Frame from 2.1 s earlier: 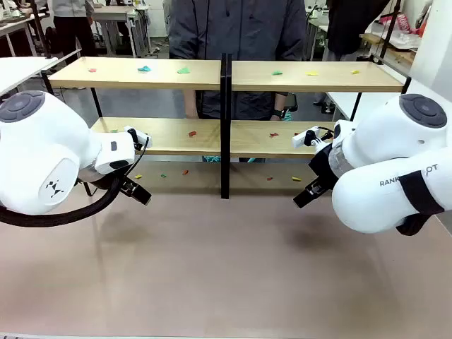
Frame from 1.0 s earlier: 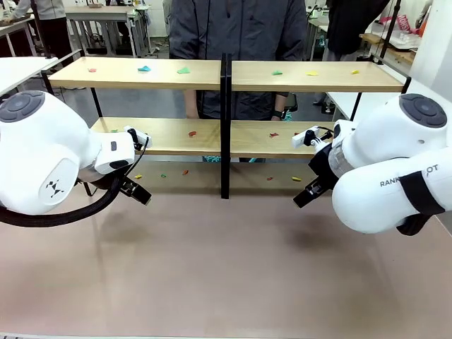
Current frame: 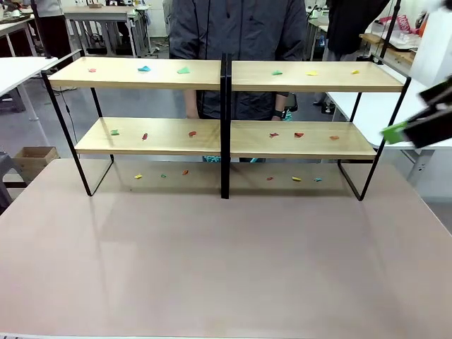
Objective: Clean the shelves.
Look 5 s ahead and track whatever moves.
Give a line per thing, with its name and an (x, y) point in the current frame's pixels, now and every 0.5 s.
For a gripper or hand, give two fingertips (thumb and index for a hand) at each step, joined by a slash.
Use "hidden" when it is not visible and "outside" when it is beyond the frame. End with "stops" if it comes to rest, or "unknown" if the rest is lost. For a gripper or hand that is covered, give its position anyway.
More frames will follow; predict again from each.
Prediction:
turquoise microfiber duster: (230, 145) (230, 145) (230, 145) (217, 83) (208, 11) (194, 0) (166, 5) (146, 13) (148, 13) (151, 15) (152, 18)
right gripper: (382, 131)/(388, 142) (422, 105)/(427, 116) outside outside outside outside outside outside outside (444, 62)/(446, 74) (444, 63)/(446, 75)
hand on the left: (202, 137)/(197, 147) (202, 137)/(197, 146) (202, 134)/(197, 144) (209, 75)/(208, 86) (218, 1)/(221, 9) outside outside (182, 17)/(187, 24) (183, 15)/(188, 22) stops

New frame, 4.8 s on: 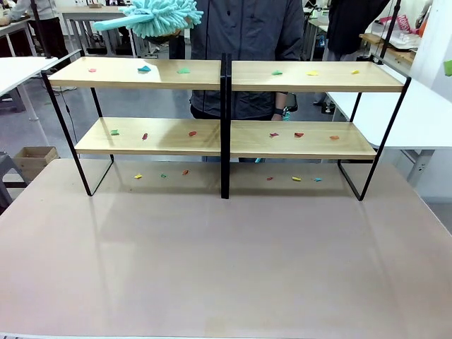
turquoise microfiber duster: (152, 18) (153, 19) (156, 17) (157, 17) (158, 21) (159, 22) (159, 23) (161, 23) (145, 18) hidden hidden
left gripper: outside outside (78, 12)/(77, 19) (97, 25)/(97, 41) (129, 5)/(132, 50) (140, 9)/(141, 46) (151, 13)/(151, 42) (154, 22)/(152, 35) (142, 15)/(139, 24) outside outside
hand on the left: (185, 16)/(189, 23) (185, 16)/(188, 23) (184, 17)/(183, 28) (184, 17)/(184, 28) (185, 18)/(191, 26) (185, 19)/(190, 26) (185, 19)/(189, 27) (185, 18)/(188, 27) (201, 45)/(198, 56) (238, 114)/(233, 124) (220, 146)/(215, 155)
hand on the right: (268, 133)/(270, 143) (268, 133)/(270, 143) (268, 133)/(270, 143) (268, 133)/(270, 143) (268, 133)/(270, 143) (268, 133)/(270, 143) (268, 133)/(270, 143) (270, 134)/(272, 145) (277, 135)/(279, 145) (270, 132)/(272, 143) (285, 148)/(288, 158)

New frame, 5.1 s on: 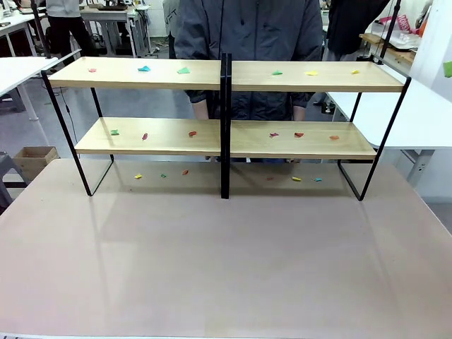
turquoise microfiber duster: hidden hidden hidden hidden (29, 130) (54, 152) (102, 192) (143, 189) (142, 186) (166, 172) (181, 148)
turquoise microfiber duster: hidden hidden hidden (239, 128) (248, 66) (230, 23) (203, 42) (171, 42) (135, 42) (105, 38) (102, 30)
green paper scrap: (184, 71) (184, 71) (184, 71) (184, 71) (184, 71) (184, 71) (184, 71) (157, 71) (112, 70) hidden (7, 182)
left gripper: outside outside outside outside outside outside (78, 212)/(72, 203) (133, 208)/(126, 201) (132, 205)/(126, 198) (159, 192)/(151, 185) (177, 167)/(169, 162)
hand on the left: (213, 150)/(208, 159) (208, 157)/(201, 163) (209, 146)/(205, 155) (218, 105)/(214, 114) (224, 41)/(220, 51) (215, 9)/(210, 20) (198, 11)/(191, 16) (179, 9)/(170, 15) (155, 11)/(146, 16) (136, 13)/(127, 15) (128, 13)/(119, 14)
hand on the right: (290, 152)/(292, 162) (290, 156)/(295, 162) (288, 147)/(292, 156) (289, 136)/(292, 146) (291, 135)/(294, 145) (286, 134)/(288, 144) stops

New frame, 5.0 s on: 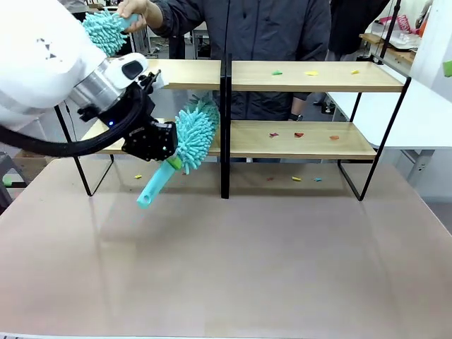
turquoise microfiber duster: (181, 148) (181, 143) (166, 146) (127, 147) (107, 150) (98, 154) (90, 159) (57, 150) (18, 134) hidden hidden
turquoise microfiber duster: (102, 30) (113, 14) (145, 10) (208, 106) hidden hidden hidden hidden (224, 139) (234, 101) (243, 62)
left gripper: (177, 167)/(169, 162) (179, 163)/(172, 160) (164, 166)/(156, 163) (127, 166)/(118, 165) (106, 170)/(97, 167) (95, 174)/(87, 170) (85, 179)/(77, 173) outside outside outside outside
hand on the left: (128, 13)/(119, 14) (132, 2)/(126, 6) (155, 6)/(147, 11) (202, 85)/(195, 92) (218, 124)/(213, 132) (215, 135)/(210, 144) (212, 146)/(208, 156) (213, 139)/(210, 148) (220, 116)/(217, 124) (234, 75)/(236, 84) (248, 35)/(255, 44)
hand on the right: (282, 136)/(285, 145) (285, 136)/(288, 146) (292, 137)/(295, 147) (296, 138)/(299, 148) (297, 141)/(300, 151) (295, 146)/(298, 155) (293, 151)/(296, 160) (293, 146)/(296, 156) (296, 138)/(299, 148) (298, 138)/(301, 148) (301, 138)/(304, 148)

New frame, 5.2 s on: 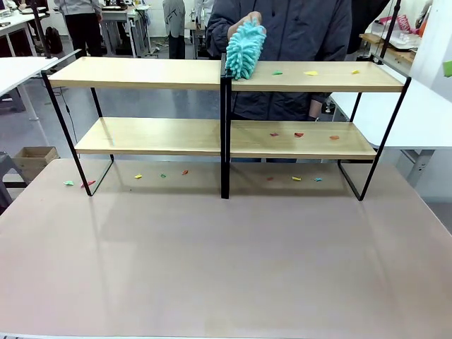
turquoise microfiber duster: hidden hidden (35, 105) (46, 147) (66, 182) (147, 207) (187, 214) (207, 221) (236, 218) (265, 203) (264, 178)
turquoise microfiber duster: (246, 47) (285, 48) (324, 49) (360, 49) (358, 45) (342, 40) hidden hidden hidden hidden hidden
green paper scrap: (277, 73) hidden hidden hidden (359, 164) stops
yellow paper scrap: (355, 72) (361, 73) (367, 74) (386, 104) (357, 156) (350, 169) stops
left gripper: outside outside outside outside outside (170, 237)/(165, 226) (174, 234)/(168, 223) (199, 242)/(191, 234) (234, 240)/(224, 235) (266, 225)/(255, 223) (266, 198)/(256, 197)
hand on the left: (254, 19)/(263, 28) (279, 26)/(287, 28) (305, 32)/(311, 29) (331, 36)/(335, 29) (324, 33)/(327, 27) (302, 41)/(304, 43) (251, 96)/(249, 104) outside outside outside outside
hand on the right: (302, 138)/(305, 148) (304, 137)/(307, 147) (305, 137)/(308, 147) (306, 137)/(309, 147) (306, 138)/(309, 147) (305, 138)/(308, 148) (301, 138)/(304, 148) (296, 140)/(299, 150) (294, 145)/(297, 156) (295, 152)/(299, 162) (292, 143)/(295, 153)

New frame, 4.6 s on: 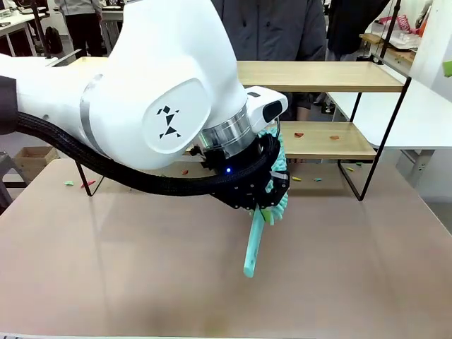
turquoise microfiber duster: (267, 198) (263, 173) (277, 158) (299, 153) (326, 158) (335, 161) (327, 162) (299, 167) (208, 140) (63, 52) (9, 36)
turquoise microfiber duster: hidden hidden (222, 145) (208, 123) (195, 129) (164, 146) (132, 144) (128, 143) (170, 141) (214, 142) hidden
magenta paper scrap: (83, 186) (83, 186) (83, 186) (83, 186) (83, 186) (83, 186) (76, 186) (72, 186) stops
red paper scrap: (90, 183) (90, 183) (90, 183) (90, 183) (90, 183) (90, 183) (78, 180) (70, 179) stops
red paper scrap: (299, 135) (299, 135) hidden hidden (372, 153) hidden hidden (403, 210) stops
orange paper scrap: (334, 138) (334, 138) (334, 138) (334, 138) hidden (393, 195) stops
yellow paper scrap: hidden (138, 177) (138, 177) (138, 177) (138, 177) (138, 177) (117, 177) (105, 177) stops
green paper scrap: (163, 176) (163, 176) (163, 176) (163, 176) (163, 176) (148, 176) hidden hidden hidden hidden hidden
red paper scrap: (185, 172) (185, 172) (185, 172) (185, 172) (184, 172) hidden hidden (100, 168) stops
left gripper: (268, 220)/(257, 218) (266, 193)/(256, 192) (282, 180)/(272, 180) (301, 174)/(292, 173) (320, 177)/(312, 173) (327, 175)/(322, 167) (312, 176)/(308, 168) (276, 182)/(272, 173) (181, 163)/(176, 153) (40, 81)/(36, 70) outside
hand on the left: outside outside outside outside (191, 112)/(184, 114) (175, 113)/(167, 115) (158, 114)/(149, 115) (158, 112)/(149, 114) (186, 111)/(178, 113) (214, 121)/(208, 128) (218, 135)/(213, 144)
hand on the right: (295, 152)/(299, 162) (292, 141)/(295, 150) (300, 138)/(303, 148) outside outside outside outside outside (279, 132)/(281, 142) (291, 135)/(294, 145) (296, 141)/(299, 151)

